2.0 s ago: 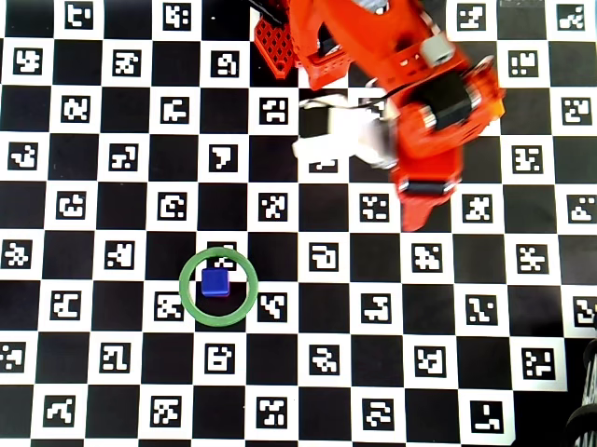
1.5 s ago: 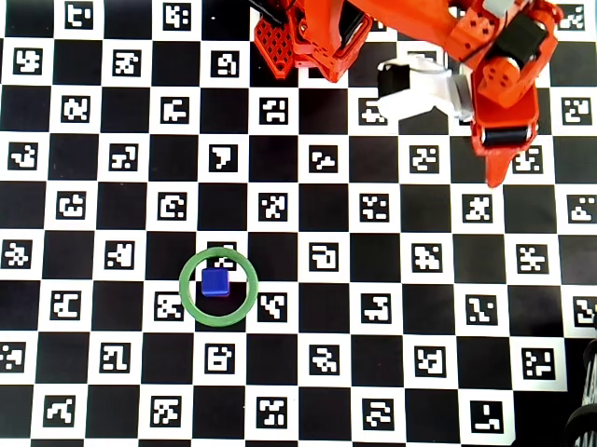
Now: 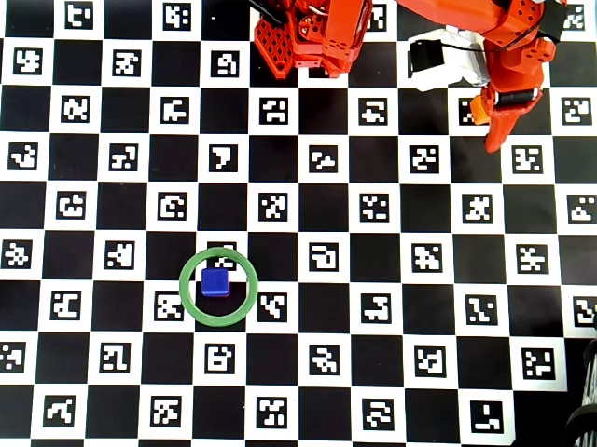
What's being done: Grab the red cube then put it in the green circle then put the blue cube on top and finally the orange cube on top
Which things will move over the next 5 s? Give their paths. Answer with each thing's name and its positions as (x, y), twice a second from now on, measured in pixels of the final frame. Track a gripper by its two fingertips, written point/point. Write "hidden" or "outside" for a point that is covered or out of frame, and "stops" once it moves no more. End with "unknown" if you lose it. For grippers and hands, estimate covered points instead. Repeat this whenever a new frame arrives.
red robot gripper: (491, 151)/(488, 91) (494, 154)/(490, 95) (491, 153)/(487, 98) (490, 143)/(486, 100) (491, 129)/(487, 101) (483, 169)/(480, 141) (433, 210)/(431, 183) (345, 243)/(344, 216) (293, 260)/(294, 233) (241, 277)/(244, 250) (210, 288)/(214, 262)

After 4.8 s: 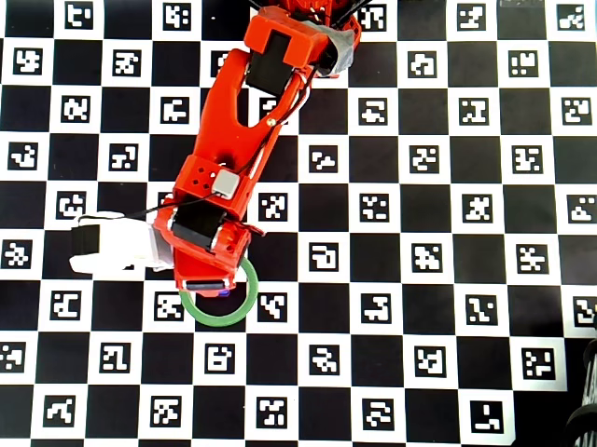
red robot gripper: (210, 287)/(214, 261) (210, 290)/(214, 263) (210, 294)/(214, 266) (212, 296)/(215, 267) (212, 296)/(215, 268) (213, 296)/(215, 268) (213, 296)/(215, 268) (212, 296)/(215, 268) (212, 297)/(215, 268) (208, 310)/(214, 267) (201, 324)/(210, 264)

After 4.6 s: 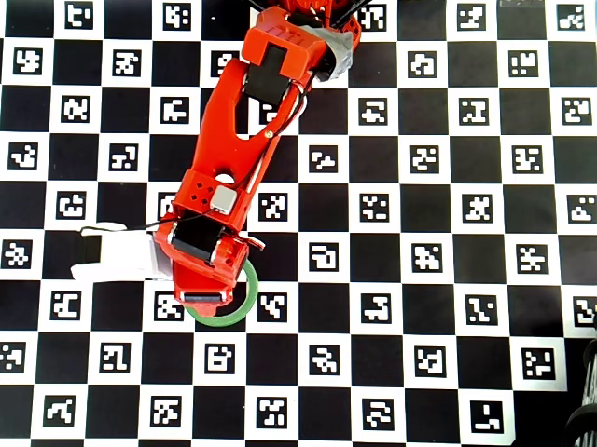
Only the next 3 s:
red robot gripper: (207, 314)/(214, 267) (199, 326)/(209, 263) (196, 315)/(209, 243) (215, 249)/(225, 189) (257, 213)/(258, 182) (298, 177)/(291, 175) (298, 167)/(289, 165)

